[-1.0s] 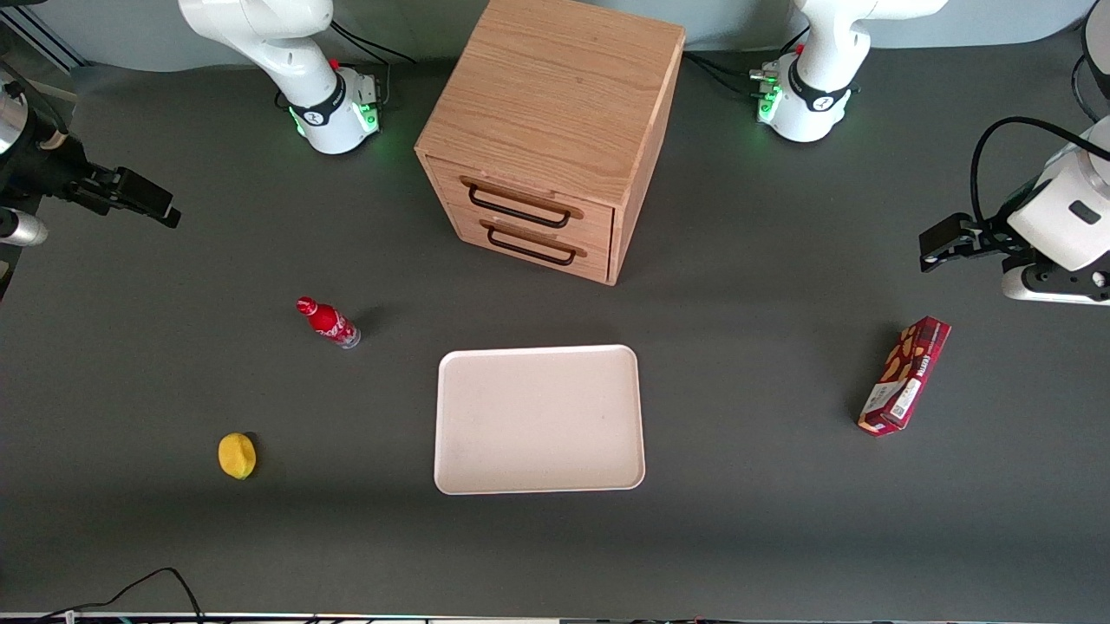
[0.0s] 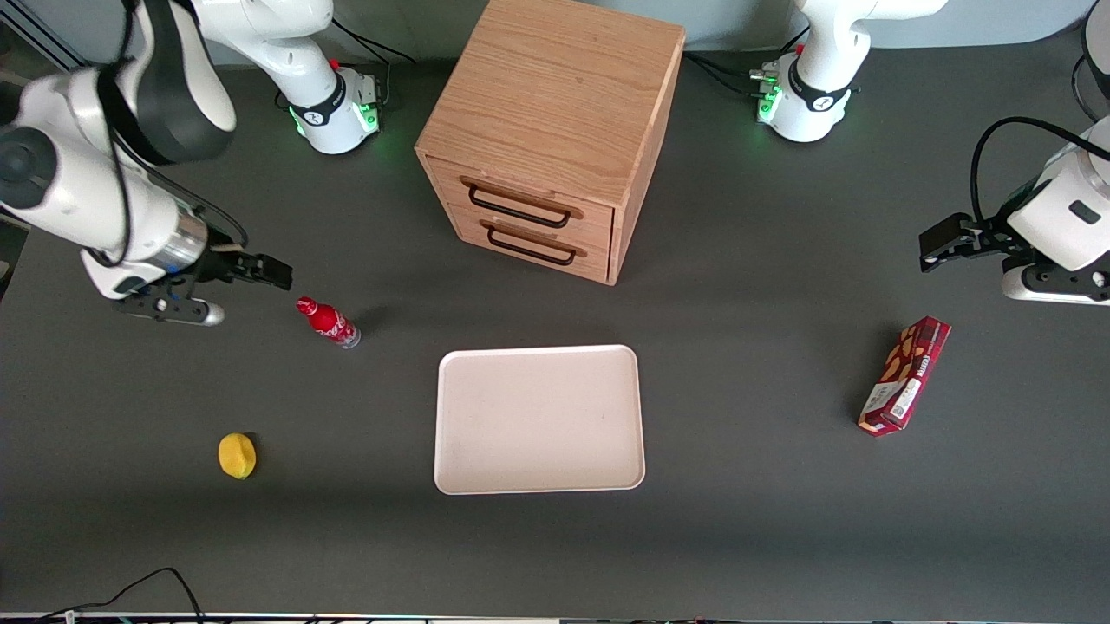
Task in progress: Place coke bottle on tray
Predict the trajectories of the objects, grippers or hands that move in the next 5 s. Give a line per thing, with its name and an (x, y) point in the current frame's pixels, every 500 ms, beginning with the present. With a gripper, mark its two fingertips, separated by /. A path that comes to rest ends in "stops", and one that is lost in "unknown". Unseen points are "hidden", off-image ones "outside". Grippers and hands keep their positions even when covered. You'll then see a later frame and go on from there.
red coke bottle: (330, 322) (330, 322) (330, 322) (339, 335) (350, 348) (360, 361) (429, 422) (453, 447) stops
gripper: (232, 275)/(285, 281) (283, 306)/(328, 312) (306, 308)/(327, 311) (292, 301)/(308, 303) (203, 268)/(224, 270) (319, 339)/(337, 346) (420, 419)/(433, 430) (431, 427)/(449, 443) (310, 354)/(364, 382) (124, 211)/(187, 227) (158, 206)/(215, 219)

